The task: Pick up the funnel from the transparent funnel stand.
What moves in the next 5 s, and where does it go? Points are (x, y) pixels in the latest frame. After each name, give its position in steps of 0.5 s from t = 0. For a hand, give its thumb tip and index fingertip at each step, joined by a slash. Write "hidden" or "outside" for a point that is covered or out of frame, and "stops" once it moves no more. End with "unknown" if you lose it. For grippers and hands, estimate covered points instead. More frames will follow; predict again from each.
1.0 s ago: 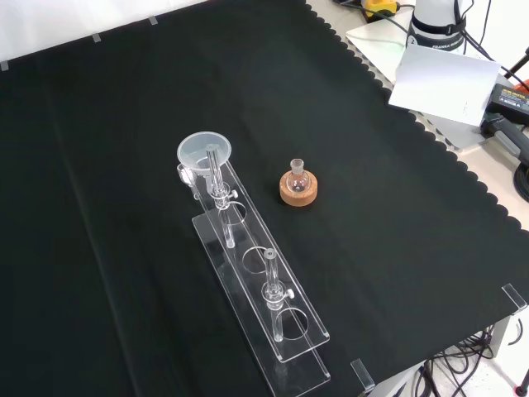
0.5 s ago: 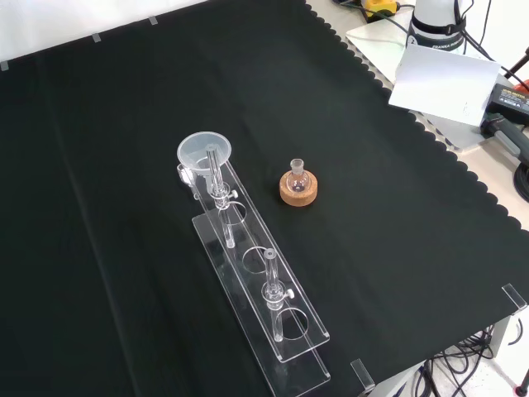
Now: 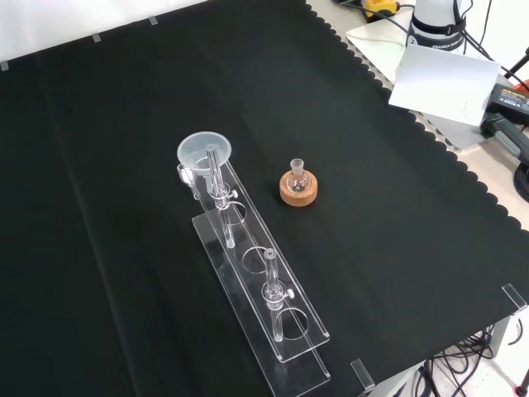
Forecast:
five-fingered robot hand: outside outside outside (247, 36)/(177, 20) (251, 77)/(171, 69) (260, 118)/(176, 120) (258, 136)/(172, 138) (250, 147)/(164, 153) (249, 152)/(165, 161) (247, 156)/(167, 169) (244, 158)/(169, 173)

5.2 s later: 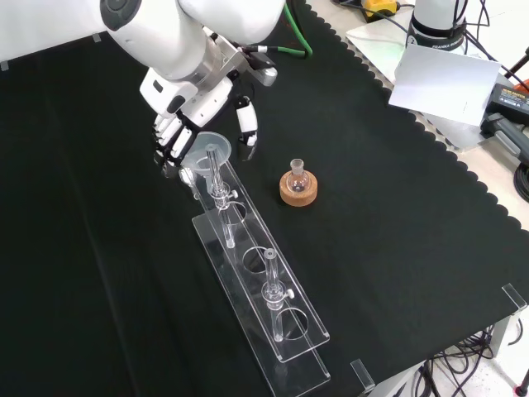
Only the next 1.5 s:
translucent plastic funnel: (204, 155) (207, 154) (206, 144) (209, 124)
five-fingered robot hand: (243, 159)/(170, 175) (240, 158)/(173, 171) (238, 150)/(171, 157) (243, 131)/(173, 133)

